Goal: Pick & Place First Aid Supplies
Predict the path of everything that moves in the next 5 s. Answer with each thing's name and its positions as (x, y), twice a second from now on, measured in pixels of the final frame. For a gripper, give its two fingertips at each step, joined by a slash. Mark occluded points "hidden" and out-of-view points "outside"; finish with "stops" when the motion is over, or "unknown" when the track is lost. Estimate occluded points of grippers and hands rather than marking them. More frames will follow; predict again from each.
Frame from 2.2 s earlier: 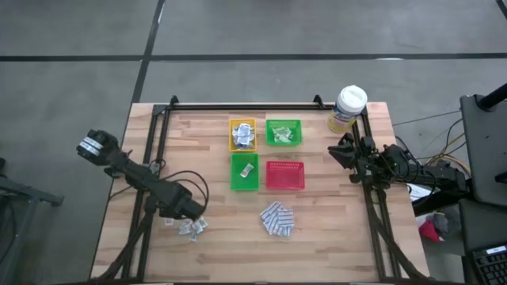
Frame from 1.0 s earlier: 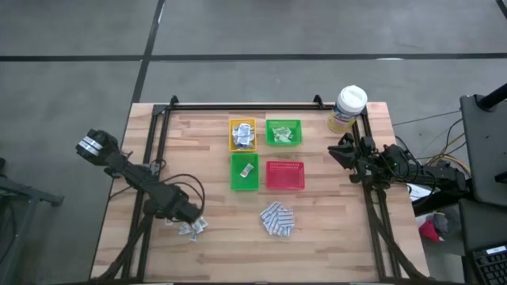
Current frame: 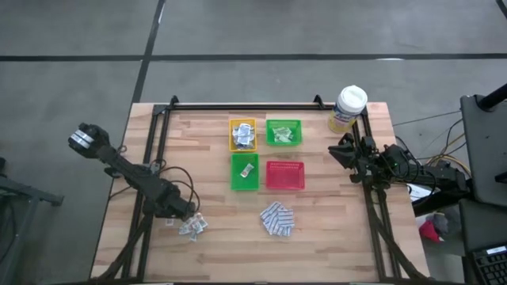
small white packet: (170, 221) hidden hidden hidden hidden hidden hidden hidden (243, 169) stops
robot's left gripper: (171, 217)/(178, 217) (174, 216)/(177, 216) (174, 214)/(176, 214) (174, 209)/(174, 209) (194, 189)/(194, 189) (216, 169)/(216, 169) (230, 144)/(230, 144) (252, 152)/(252, 152) (245, 161)/(245, 161) (246, 166)/(246, 166) (246, 166)/(247, 166)

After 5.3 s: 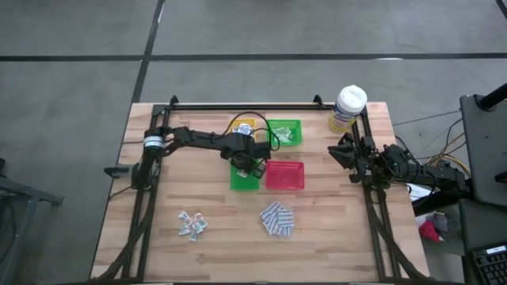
robot's left gripper: (244, 165)/(249, 168) (245, 167)/(251, 169) (219, 182)/(225, 184) (193, 203)/(200, 206) (178, 216)/(185, 218) (179, 217)/(186, 219) (179, 217)/(185, 220) (180, 217)/(185, 220) (182, 218)/(183, 219) (182, 218)/(182, 218) (185, 208)/(185, 208)

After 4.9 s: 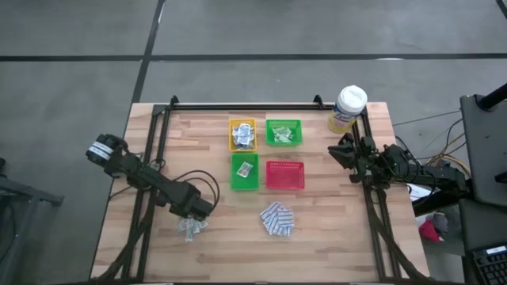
robot's left gripper: (183, 213)/(183, 213) (190, 204)/(190, 204) (216, 190)/(216, 190) (226, 192)/(226, 192) (233, 190)/(233, 190) (237, 169)/(237, 169) (239, 165)/(239, 165) (246, 162)/(246, 162) (240, 166)/(240, 166) (244, 165)/(245, 166) (236, 163)/(239, 166)

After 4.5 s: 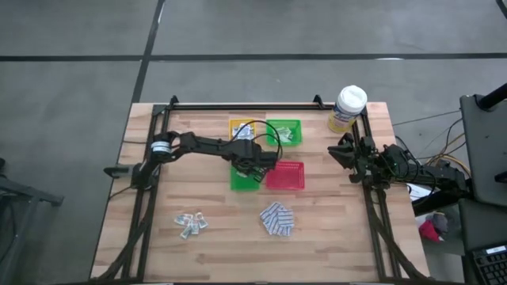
small white packet: (195, 226) (195, 226) (195, 226) (195, 226) (195, 226) (195, 226) (196, 226) (197, 225) (199, 223) (202, 220) (205, 217)
robot's left gripper: (244, 165)/(245, 166) (236, 163)/(239, 166) (221, 172)/(224, 175) (209, 196)/(212, 199) (201, 206)/(204, 209) (200, 211)/(203, 215) (197, 212)/(199, 215) (198, 212)/(201, 215) (206, 206)/(208, 210) (209, 206)/(210, 208) (211, 205)/(211, 205)

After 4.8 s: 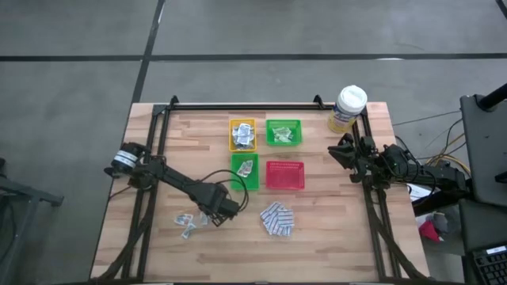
small white packet: (204, 218) (207, 216) (210, 215) (212, 215) (213, 215) (213, 215) (213, 214) (214, 214) (218, 211) stops
robot's left gripper: (211, 206)/(211, 206) (216, 203)/(216, 203) (224, 203)/(224, 203) (227, 201)/(227, 201) (226, 203)/(231, 206) (226, 200)/(232, 204) (224, 202)/(229, 206) (225, 202)/(228, 204) (229, 199)/(231, 200) (232, 199)/(232, 199) (230, 199)/(236, 202)

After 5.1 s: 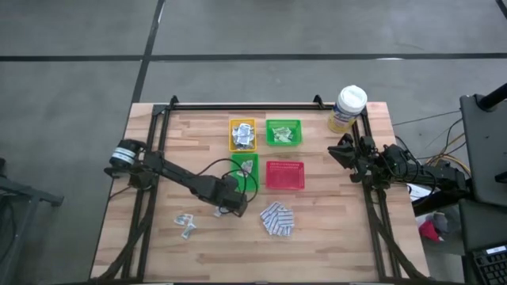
small white packet: (219, 211) (219, 211) hidden hidden hidden (231, 188) hidden hidden hidden hidden hidden
robot's left gripper: (230, 199)/(235, 202) (231, 201)/(234, 203) (233, 199)/(234, 200) (231, 195)/(231, 195) (235, 184)/(235, 184) (244, 154)/(244, 154) (246, 146)/(246, 146) (246, 161)/(246, 161) (246, 168)/(246, 168) (246, 168)/(247, 169) (245, 164)/(250, 167)

